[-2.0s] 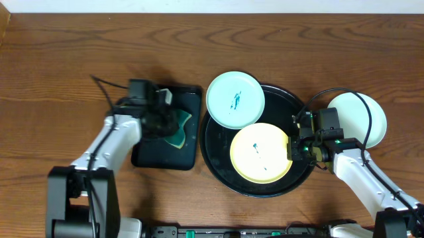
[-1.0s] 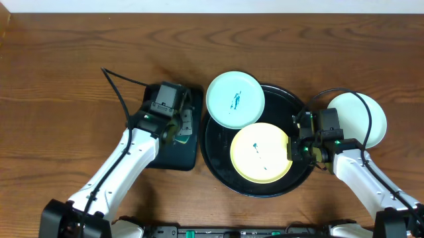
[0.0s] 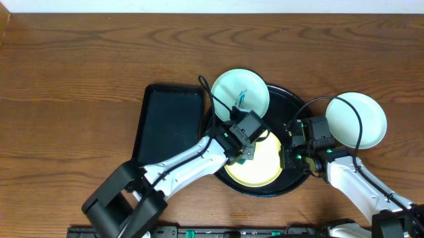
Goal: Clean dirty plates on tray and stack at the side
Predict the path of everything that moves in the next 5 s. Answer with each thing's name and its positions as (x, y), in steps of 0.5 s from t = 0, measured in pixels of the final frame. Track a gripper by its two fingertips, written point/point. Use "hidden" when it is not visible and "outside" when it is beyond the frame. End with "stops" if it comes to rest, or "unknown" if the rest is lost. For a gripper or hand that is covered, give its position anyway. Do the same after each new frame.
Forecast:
green and yellow sponge: (246, 146) (232, 141) (213, 136) (176, 130) (177, 130) (178, 131) (178, 132) (178, 133) (179, 133) stops
robot's left gripper: (249, 141)/(250, 142) (256, 149)/(258, 150) (212, 119)/(214, 119) (182, 116)/(183, 115) (175, 121)/(196, 118) (187, 114)/(189, 114) (176, 116)/(195, 114) (180, 124)/(199, 122) (188, 127)/(190, 127) (177, 127)/(198, 125) (177, 127)/(198, 125)

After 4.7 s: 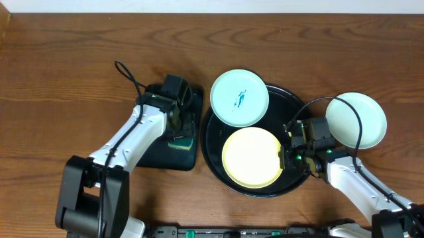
yellow plate: (252, 157) (263, 153) (273, 149) (284, 145) (286, 135) (294, 134) (294, 132) (292, 131) (291, 130) (300, 109) (319, 94)
robot's right gripper: (280, 155)/(280, 155) (274, 154)/(274, 154) (295, 144)/(295, 144) (315, 142)/(315, 142) (318, 131)/(318, 131) (327, 124)/(327, 124) (322, 121)/(322, 121) (307, 113)/(307, 113) (306, 112)/(306, 112) (315, 106)/(315, 106) (367, 102)/(367, 102)

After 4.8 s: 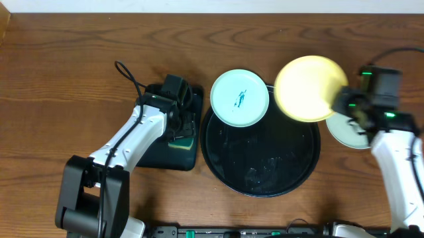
yellow plate: (311, 89) (331, 101) (352, 114) (356, 119) stops
light blue plate: (240, 98) (240, 98) (240, 98) (240, 98) (240, 98) (242, 104) (244, 112) (246, 120) (248, 133) stops
robot's left gripper: (177, 127)/(199, 125) (177, 127)/(199, 125) (177, 127)/(199, 125) (177, 126)/(199, 124) (177, 126)/(199, 124) (177, 126)/(199, 124) (177, 126)/(199, 124) (177, 126)/(199, 124) (176, 121)/(197, 119) (184, 120)/(202, 119) (185, 124)/(199, 123)
robot's right gripper: (339, 97)/(339, 97) (386, 119)/(386, 119) (375, 127)/(380, 134) (357, 107)/(365, 118) (290, 95)/(300, 96) (268, 91)/(281, 89) (270, 101)/(270, 101) (274, 116)/(274, 116) (276, 127)/(276, 127) stops

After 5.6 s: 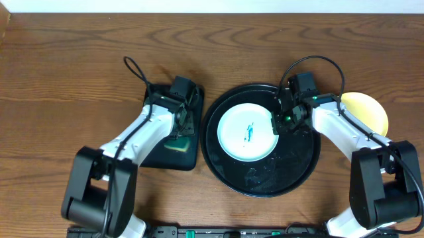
robot's left gripper: (177, 123)/(195, 122) (177, 121)/(194, 121) (182, 126)/(196, 125) (187, 127)/(189, 127) (176, 123)/(196, 122) (181, 124)/(195, 124) (178, 128)/(196, 127) (178, 126)/(195, 125) (181, 127)/(191, 126) (185, 126)/(186, 126) (183, 119)/(184, 119)

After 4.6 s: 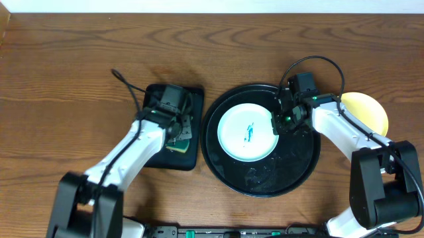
green and yellow sponge: (179, 136) (177, 133) (178, 140) (178, 140) (177, 136) (173, 121) (174, 115) (170, 112) (170, 115) (170, 118) (168, 128)
robot's left gripper: (186, 123)/(187, 123) (183, 120)/(184, 120) (177, 131)/(193, 129) (180, 130)/(191, 129) (183, 127)/(185, 127) (179, 111)/(181, 111) (177, 105)/(178, 106) (172, 103)/(173, 103) (172, 103)/(173, 103) (172, 109)/(174, 109) (171, 117)/(173, 116)

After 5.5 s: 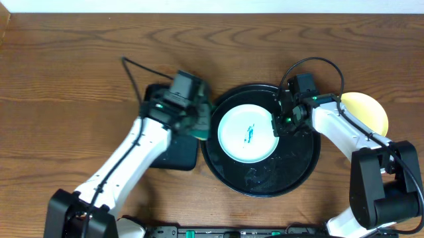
green and yellow sponge: (201, 122) (243, 132) (248, 139) (238, 134) (239, 133) (236, 128) (241, 133) (230, 130) (197, 127) (175, 128) (170, 132)
light blue plate: (248, 134) (248, 138) (248, 139) (248, 138) (248, 138) (248, 138) (248, 139) (247, 139) (249, 136) (258, 127) (271, 117)
robot's left gripper: (209, 110)/(211, 110) (258, 130)/(260, 130) (257, 138)/(259, 138) (246, 128)/(247, 128) (258, 141)/(259, 141) (242, 122)/(244, 122) (258, 143)/(259, 144) (240, 125)/(241, 124) (203, 116)/(205, 116) (175, 118)/(177, 118) (169, 121)/(187, 119)
robot's right gripper: (276, 129)/(276, 129) (275, 134)/(275, 134) (275, 133)/(275, 133) (274, 133)/(274, 133) (274, 133)/(274, 133) (274, 133)/(274, 133) (274, 133)/(274, 133) (274, 133)/(274, 133) (275, 132)/(275, 132) (289, 117)/(289, 117) (303, 109)/(303, 109)

